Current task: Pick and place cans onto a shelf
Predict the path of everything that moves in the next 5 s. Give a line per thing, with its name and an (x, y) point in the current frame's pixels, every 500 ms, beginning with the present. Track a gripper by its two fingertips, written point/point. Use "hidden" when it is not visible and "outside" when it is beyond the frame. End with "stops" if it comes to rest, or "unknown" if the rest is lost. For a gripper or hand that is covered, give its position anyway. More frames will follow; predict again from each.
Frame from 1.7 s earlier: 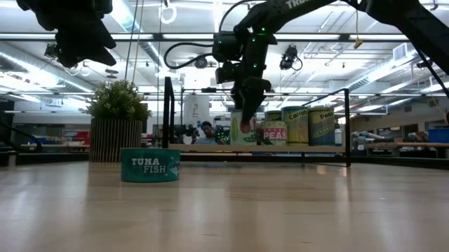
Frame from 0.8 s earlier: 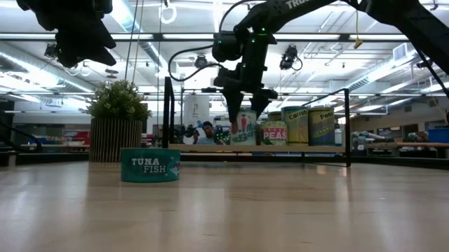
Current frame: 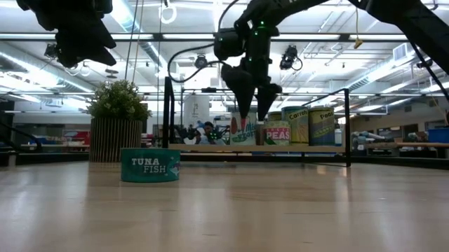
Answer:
robot's left gripper: (114, 63)/(115, 46) (114, 63)/(115, 47) (114, 63)/(115, 46) (114, 63)/(115, 47) (114, 63)/(115, 47) (114, 63)/(115, 47) (114, 63)/(113, 47) (93, 67)/(89, 48) (66, 67)/(60, 44) (39, 81)/(36, 60) (62, 94)/(47, 71)
robot's right gripper: (244, 120)/(261, 122) (228, 97)/(245, 102) (228, 106)/(243, 107) (234, 113)/(243, 112) (243, 115)/(249, 114) (247, 113)/(252, 112) (224, 74)/(227, 84) (171, 47)/(173, 69) (136, 31)/(155, 65) (122, 91)/(139, 104) (208, 73)/(208, 80)

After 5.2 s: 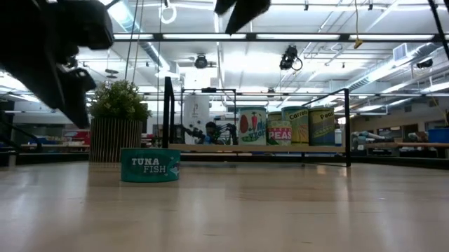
teal tuna fish can: (150, 165) (150, 165) (151, 165) (154, 162) (215, 110) (223, 115) (222, 132) (221, 136) stops
robot's left gripper: (85, 125)/(62, 106) (127, 162)/(114, 154) (154, 164)/(150, 159) (157, 172)/(155, 165) (216, 118)/(224, 107) (221, 116)/(229, 110) (218, 138)/(223, 139) (218, 137)/(226, 138) (220, 135)/(229, 134) (222, 106)/(232, 103) (213, 47)/(218, 27)
robot's right gripper: (217, 23)/(226, 39) outside/(249, 2) outside/(253, 6) outside/(257, 9) outside/(285, 6) outside/(294, 4) outside/(293, 4) outside/(288, 2) outside/(288, 3) outside/(287, 3) outside/(273, 4)

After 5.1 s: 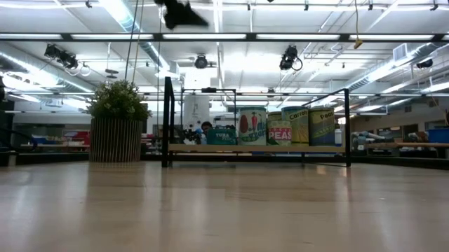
robot's left gripper: (208, 29)/(210, 4) (167, 32)/(168, 5) (145, 36)/(145, 12) (131, 37)/(129, 20) (129, 61)/(129, 54) (129, 62)/(129, 62) (127, 81)/(127, 81) (125, 88)/(125, 88) stops
robot's right gripper: outside/(269, 2) outside/(269, 14) (263, 11)/(272, 39) (289, 19)/(297, 51) (310, 34)/(316, 68) (324, 50)/(330, 85) (330, 47)/(328, 83) (333, 45)/(329, 82) (335, 55)/(328, 80) stops

